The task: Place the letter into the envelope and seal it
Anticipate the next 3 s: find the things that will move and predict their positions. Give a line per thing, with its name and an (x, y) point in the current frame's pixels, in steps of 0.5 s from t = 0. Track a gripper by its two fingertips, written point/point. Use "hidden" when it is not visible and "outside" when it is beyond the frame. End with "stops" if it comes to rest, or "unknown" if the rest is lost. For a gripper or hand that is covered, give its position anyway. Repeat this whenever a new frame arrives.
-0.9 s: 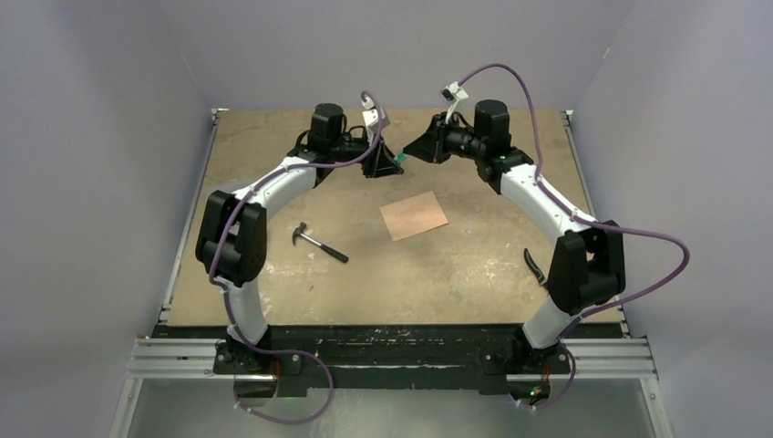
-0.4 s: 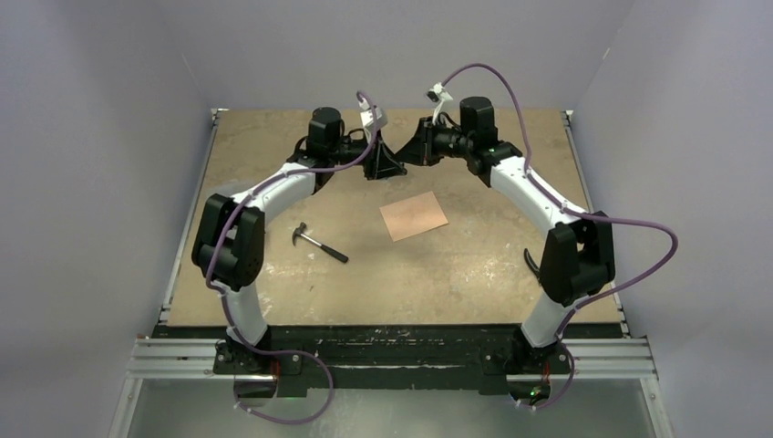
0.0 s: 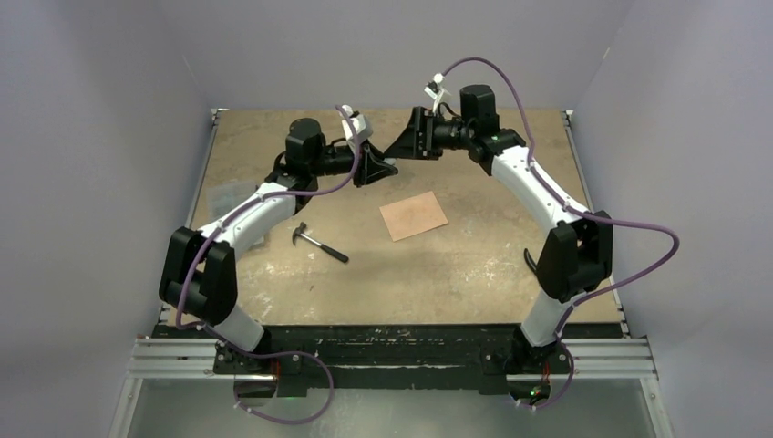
green and white glue stick: (389, 163) (378, 179) (357, 204) stops
robot's left gripper: (396, 164)/(398, 170) (383, 183)/(387, 187) (357, 206)/(363, 206) (355, 204)/(363, 205) (354, 204)/(371, 206) (327, 175)/(362, 176) (246, 141)/(292, 131)
robot's right gripper: (387, 153)/(401, 154) (407, 144)/(426, 152) (411, 154)/(432, 162) (411, 159)/(432, 166) (411, 159)/(430, 168) (426, 137)/(452, 147) (515, 89)/(554, 108)

